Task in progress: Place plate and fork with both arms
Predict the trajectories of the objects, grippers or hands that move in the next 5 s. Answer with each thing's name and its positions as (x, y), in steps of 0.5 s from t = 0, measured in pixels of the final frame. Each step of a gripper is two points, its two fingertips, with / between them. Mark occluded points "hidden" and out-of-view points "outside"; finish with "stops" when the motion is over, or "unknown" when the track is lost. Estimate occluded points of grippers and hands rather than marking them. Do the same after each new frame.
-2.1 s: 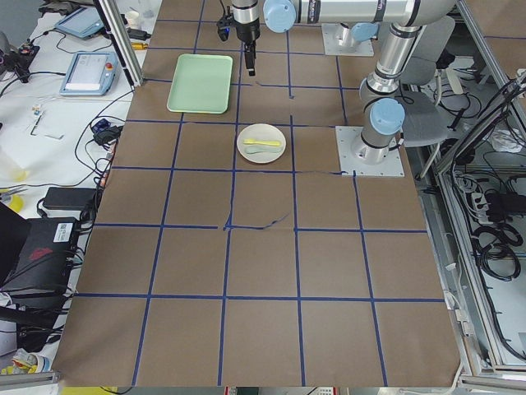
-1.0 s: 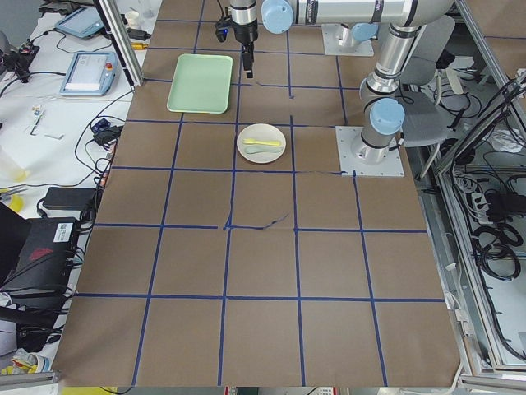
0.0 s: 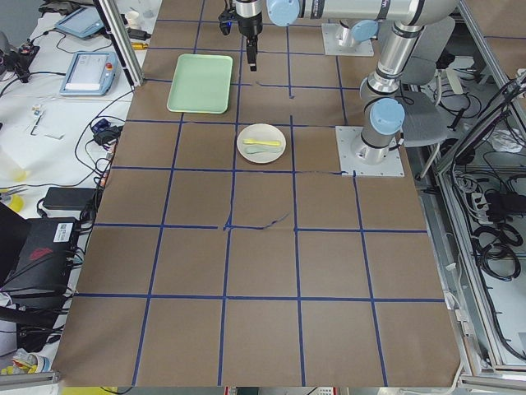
white round plate: (261, 143) (261, 143) (261, 143) (261, 143) (261, 143) (261, 143) (261, 143) (261, 143) (261, 143) (257, 138) (246, 125)
yellow plastic fork: (262, 142) (262, 142) (262, 142) (262, 142) (262, 142) (262, 142) (262, 142) (262, 142) (262, 142) (258, 137) (247, 124)
pale green spoon: (263, 150) (263, 150) (263, 150) (263, 150) (263, 150) (263, 150) (263, 150) (263, 150) (263, 150) (258, 144) (248, 131)
right gripper: (253, 71)/(252, 66) (254, 71)/(254, 66) (256, 71)/(255, 67) (254, 93)/(253, 87) (253, 134)/(252, 128) (258, 152)/(256, 146) (262, 165)/(260, 159) (264, 166)/(262, 161) (265, 166)/(264, 162) (261, 161)/(260, 157) (250, 147)/(249, 144)

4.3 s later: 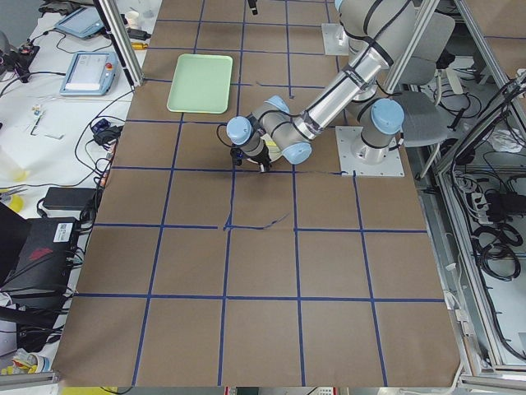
white round plate: (261, 143) (251, 130) (240, 117) (229, 104) (219, 94) (210, 84) (205, 79) stops
yellow plastic fork: (262, 142) (251, 129) (241, 116) (230, 103) hidden hidden hidden hidden (206, 78) stops
pale green spoon: (263, 150) (252, 137) (241, 123) (231, 110) hidden hidden hidden (208, 85) stops
right gripper: (266, 166)/(265, 162) (255, 153)/(254, 149) (243, 140)/(242, 136) (231, 126)/(231, 123) (221, 114)/(221, 111) (212, 103)/(211, 99) (206, 97)/(205, 93) (205, 98)/(204, 94) (212, 101)/(210, 96) (222, 100)/(220, 95) (230, 98)/(228, 93)
left gripper: (255, 15)/(254, 11) (255, 14)/(254, 10) (255, 14)/(254, 10) (255, 13)/(254, 9) (255, 13)/(254, 9) (255, 13)/(254, 9) (251, 13)/(250, 9) (243, 13)/(242, 9) (228, 21)/(227, 17) (218, 39)/(218, 35) (213, 58)/(212, 54)

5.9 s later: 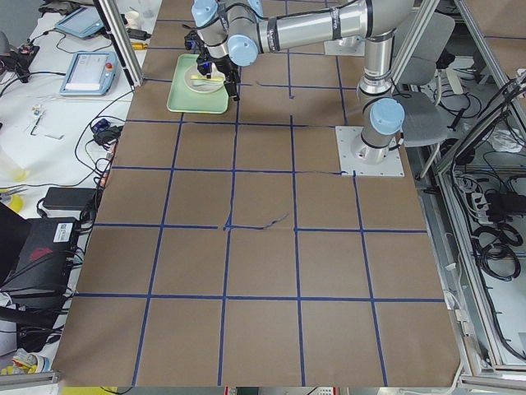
yellow plastic fork: (206, 78) (206, 77) (206, 76) (204, 66) (202, 57) (202, 54) (204, 57) stops
right gripper: (236, 101)/(234, 96) (236, 102)/(234, 97) (236, 102)/(234, 97) (236, 102)/(234, 97) (235, 102)/(234, 97) (236, 102)/(234, 97) (237, 102)/(235, 97) (238, 101)/(237, 96) (239, 91)/(238, 86) (243, 82)/(242, 77) (247, 73)/(246, 68)
left gripper: (209, 78)/(208, 74) (210, 79)/(209, 75) (210, 78)/(209, 75) (208, 68)/(207, 65) (206, 58)/(205, 56) (206, 56)/(206, 53) (208, 58)/(207, 55) (210, 61)/(209, 57) (209, 59)/(208, 55) (214, 49)/(213, 44) (220, 35)/(220, 31)

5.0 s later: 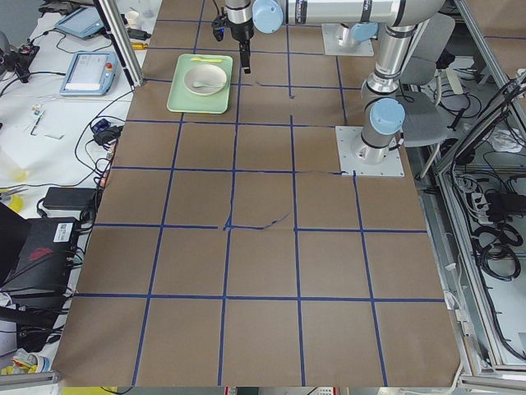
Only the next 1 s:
left gripper: (220, 35)/(219, 31) (221, 29)/(221, 25) (222, 23)/(222, 19)

